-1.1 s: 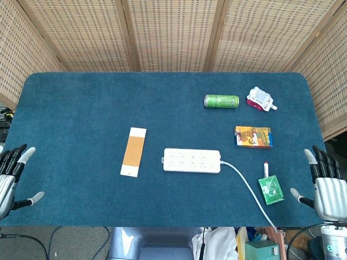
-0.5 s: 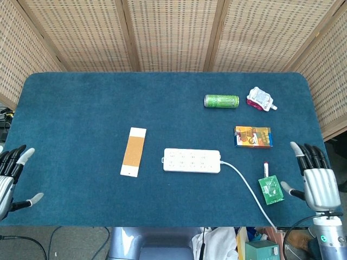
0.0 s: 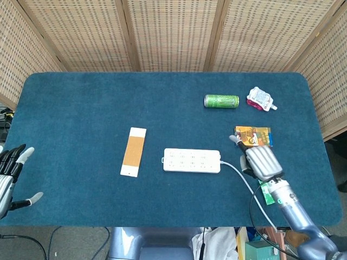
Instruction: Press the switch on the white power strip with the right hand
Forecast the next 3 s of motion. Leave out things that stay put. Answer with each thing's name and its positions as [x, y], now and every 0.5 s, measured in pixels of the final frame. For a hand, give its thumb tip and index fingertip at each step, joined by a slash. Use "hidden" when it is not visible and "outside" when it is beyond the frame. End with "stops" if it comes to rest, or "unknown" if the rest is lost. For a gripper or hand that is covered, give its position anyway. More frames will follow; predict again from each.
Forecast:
right robot hand: [242, 159]/[231, 137] [226, 163]/[217, 157] [220, 164]/[211, 160] [219, 165]/[210, 161] [218, 163]/[209, 159] [226, 161]/[219, 149] [239, 161]/[236, 139]

